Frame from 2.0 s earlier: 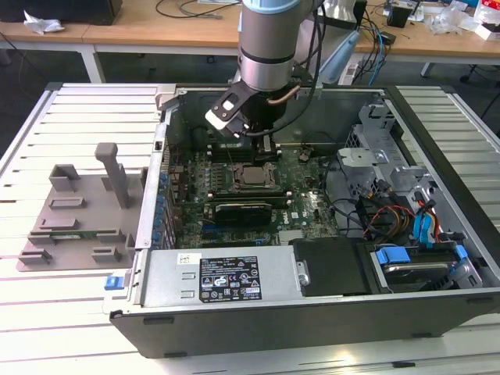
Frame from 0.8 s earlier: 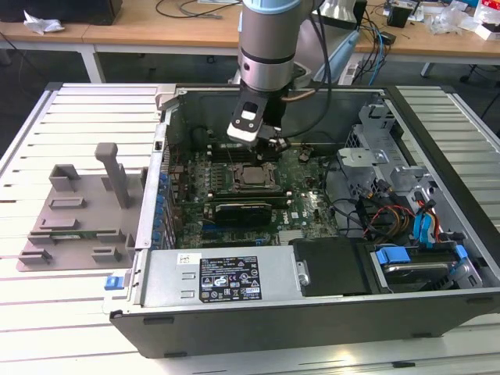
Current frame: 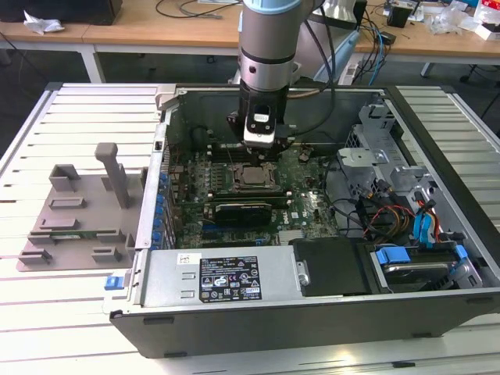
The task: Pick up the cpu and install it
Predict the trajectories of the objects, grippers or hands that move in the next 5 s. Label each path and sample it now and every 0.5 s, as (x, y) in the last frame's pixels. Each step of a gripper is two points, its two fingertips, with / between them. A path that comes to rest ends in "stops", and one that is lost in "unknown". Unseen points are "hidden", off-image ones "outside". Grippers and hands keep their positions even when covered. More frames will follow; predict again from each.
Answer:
gripper: (257, 165)/(257, 165) (257, 165)/(256, 165) (256, 165)/(256, 165) (256, 165)/(256, 165) (256, 165)/(256, 165) (256, 166)/(256, 166) (255, 167)/(255, 167) (253, 169)/(253, 169) (247, 172)/(247, 172) (242, 174)/(242, 174) (240, 177)/(240, 177)

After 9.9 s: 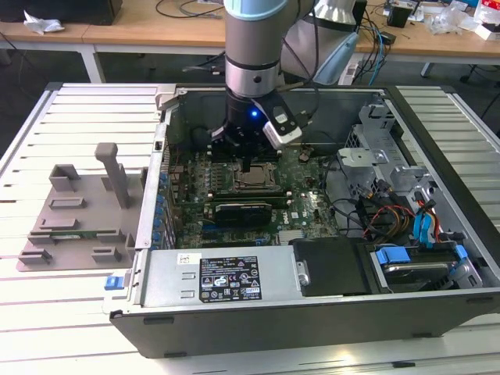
gripper: (247, 170)/(247, 170) (257, 170)/(257, 170) (258, 167)/(258, 167) (258, 167)/(258, 167) (257, 167)/(257, 167) (257, 167)/(257, 167) (257, 167)/(256, 167) (257, 160)/(257, 160) (257, 160)/(257, 160) (252, 160)/(252, 160) (244, 160)/(243, 160)

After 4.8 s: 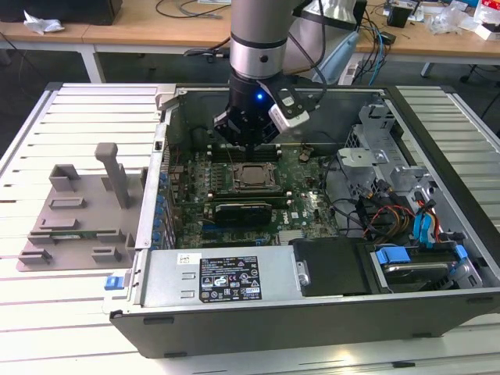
thin metal CPU socket locking lever: (230, 155) (230, 155) (230, 155) (230, 155) (230, 155) (230, 155) (235, 154) (244, 153) (246, 155) stops
gripper: (247, 160)/(247, 160) (238, 160)/(238, 160) (232, 160)/(231, 160) (223, 157)/(222, 157) (219, 147)/(219, 147) (218, 144)/(218, 144) (225, 143)/(224, 144) (236, 145)/(235, 145) (238, 145)/(238, 146) (239, 149)/(238, 149) (240, 150)/(240, 150)

